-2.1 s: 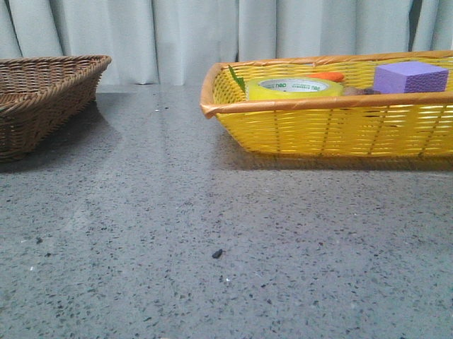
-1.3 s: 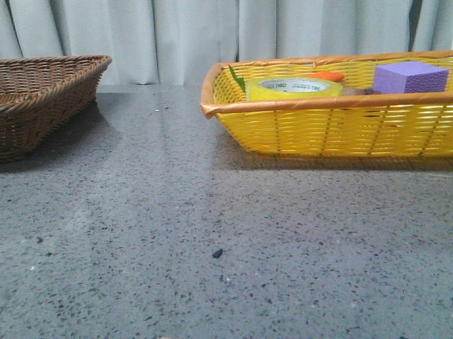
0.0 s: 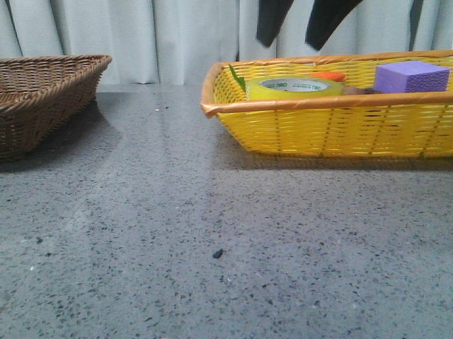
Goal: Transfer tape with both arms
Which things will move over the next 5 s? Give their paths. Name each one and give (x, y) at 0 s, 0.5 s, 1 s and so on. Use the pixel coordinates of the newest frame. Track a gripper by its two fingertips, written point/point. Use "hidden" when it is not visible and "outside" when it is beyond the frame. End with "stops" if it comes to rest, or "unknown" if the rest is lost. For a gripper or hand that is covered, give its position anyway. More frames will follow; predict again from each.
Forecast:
yellow tape roll: (294, 106) (294, 106) (306, 101) (318, 95) (239, 34) (144, 47) (130, 96) (130, 123) (130, 140) stops
right gripper: (265, 47)/(316, 49) (255, 109)/(300, 104) (261, 104)/(292, 100) (268, 100)/(285, 95) (185, 33)/(202, 29) (84, 48)/(105, 43) (71, 101)/(99, 95) (70, 123)/(106, 116) (69, 136)/(111, 129) outside outside

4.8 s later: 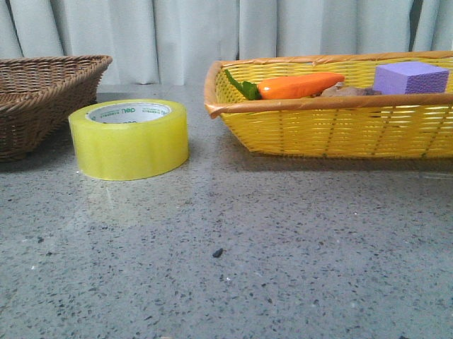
yellow tape roll: (130, 140) (130, 140) (130, 140) (130, 140) (130, 140) (127, 120) (124, 95) (41, 15) (5, 50) (4, 81) (6, 99)
left gripper: outside outside outside outside (160, 162)/(140, 143) (161, 143)/(143, 127) (163, 119)/(147, 106) outside outside outside (18, 113)/(2, 102)

